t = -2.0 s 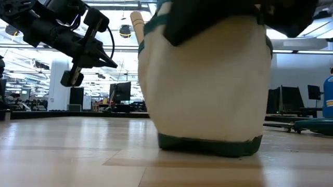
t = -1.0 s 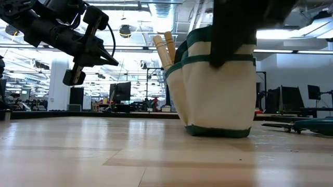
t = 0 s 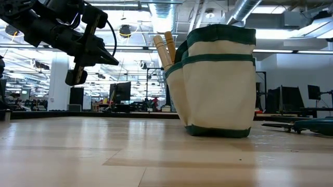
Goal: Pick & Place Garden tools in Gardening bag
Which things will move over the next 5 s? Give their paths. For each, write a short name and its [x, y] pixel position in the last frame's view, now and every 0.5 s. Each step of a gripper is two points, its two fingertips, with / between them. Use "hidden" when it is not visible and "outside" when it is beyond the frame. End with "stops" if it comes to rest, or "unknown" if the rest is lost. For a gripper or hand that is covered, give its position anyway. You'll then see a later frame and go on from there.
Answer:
right gripper: outside [214, 13]/[209, 11] [217, 21]/[213, 19] outside [221, 12]/[217, 10] [213, 18]/[210, 15] [212, 21]/[212, 20] [213, 33]/[217, 31] [209, 44]/[212, 41] [203, 49]/[205, 46] [211, 38]/[216, 35]

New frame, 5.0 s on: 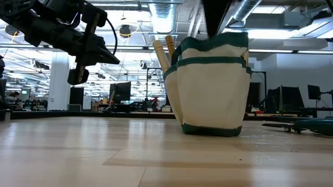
green-handled pruning shears: [308, 125] [308, 125] [308, 125] [308, 125] [308, 125] [308, 125] [307, 125] [306, 60] hidden hidden [204, 3]
left gripper: [120, 61]/[119, 64] [122, 62]/[120, 66] [123, 60]/[120, 68] [123, 58]/[119, 70] [123, 58]/[119, 70] [123, 57]/[119, 69] [123, 56]/[119, 69] [125, 17]/[122, 32] [126, 8]/[125, 10] [126, 6]/[125, 8] [124, 1]/[123, 3]
right gripper: [211, 38]/[216, 35] outside outside [332, 68]/[332, 62] [332, 103]/[332, 98] [332, 122]/[332, 118] [332, 126]/[332, 122] [332, 56]/[332, 52] outside outside outside

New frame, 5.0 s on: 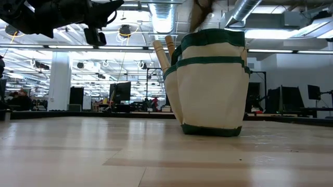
green-handled pruning shears: [204, 3] [212, 4] [220, 6] [228, 7] [231, 6] [232, 7] [219, 14] [209, 20] [204, 24] [198, 28] [197, 34]
right gripper: outside outside outside [224, 0]/[240, 0] [227, 0]/[242, 0] [226, 0]/[242, 0] [212, 0]/[231, 0] [202, 1]/[223, 2] [196, 5]/[217, 6] [191, 8]/[211, 11] [190, 15]/[210, 18]

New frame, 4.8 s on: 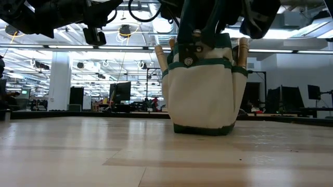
green-handled pruning shears: [198, 34] [197, 35] [197, 37] [198, 45] [197, 46] [197, 46] [196, 47] [193, 54] [190, 67] [187, 68] [184, 69]
left gripper: [123, 0]/[122, 2] [123, 0]/[122, 2] [123, 0]/[122, 2] [123, 0]/[122, 2] [123, 0]/[122, 2] [124, 2]/[123, 4] [125, 3]/[124, 5] [126, 5]/[125, 7] [127, 5]/[126, 7] [130, 3]/[129, 4] [132, 1]/[131, 2]
right gripper: [190, 15]/[211, 18] [189, 15]/[210, 18] [189, 17]/[210, 20] [190, 24]/[211, 27] [193, 30]/[202, 32] outside outside [197, 11]/[202, 10] [187, 32]/[191, 31] outside outside

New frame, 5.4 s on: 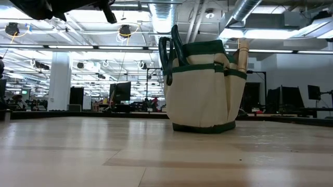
left gripper: [134, 0]/[133, 0] [132, 14]/[131, 15] [115, 10]/[114, 12] [86, 1]/[85, 1] [76, 6]/[75, 7] [78, 15]/[77, 17] [80, 27]/[79, 29] [82, 32]/[81, 35] [83, 43]/[82, 46] [85, 48]/[84, 51] [87, 51]/[86, 53]
right gripper: outside [271, 0]/[272, 0] [268, 0]/[269, 0] [268, 14]/[269, 16] [268, 28]/[269, 31] [267, 35]/[268, 38] [266, 39]/[267, 42] stops

